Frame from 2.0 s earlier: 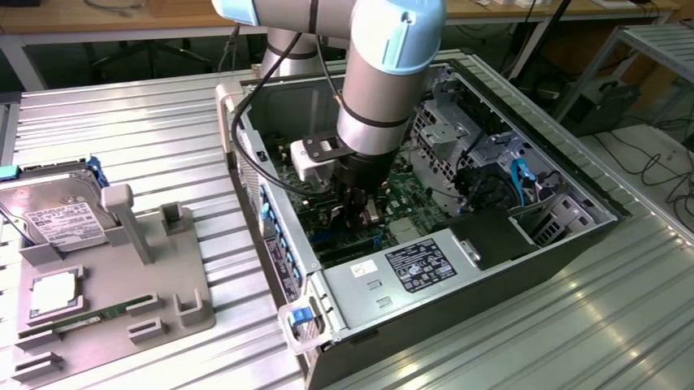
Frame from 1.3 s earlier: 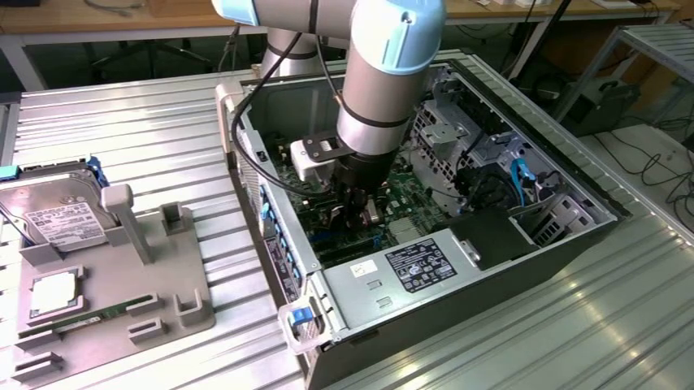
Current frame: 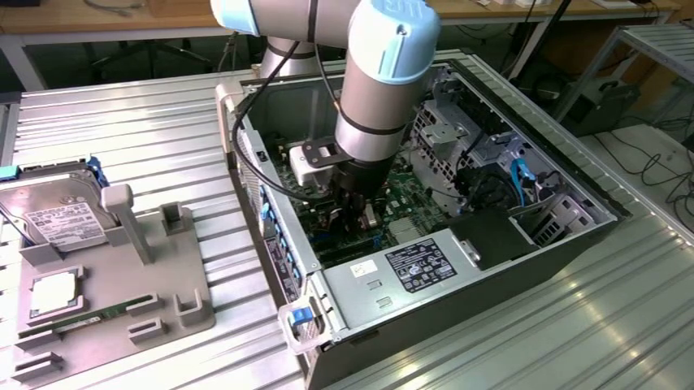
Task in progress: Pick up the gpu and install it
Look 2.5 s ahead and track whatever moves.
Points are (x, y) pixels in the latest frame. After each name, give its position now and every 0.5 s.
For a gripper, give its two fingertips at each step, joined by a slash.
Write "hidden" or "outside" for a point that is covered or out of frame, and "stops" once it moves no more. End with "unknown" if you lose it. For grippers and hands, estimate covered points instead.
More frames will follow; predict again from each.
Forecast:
gripper: (342, 224)/(347, 233) (341, 221)/(348, 234) (344, 214)/(350, 227) (346, 204)/(353, 217) (349, 194)/(356, 208) (349, 194)/(356, 207)

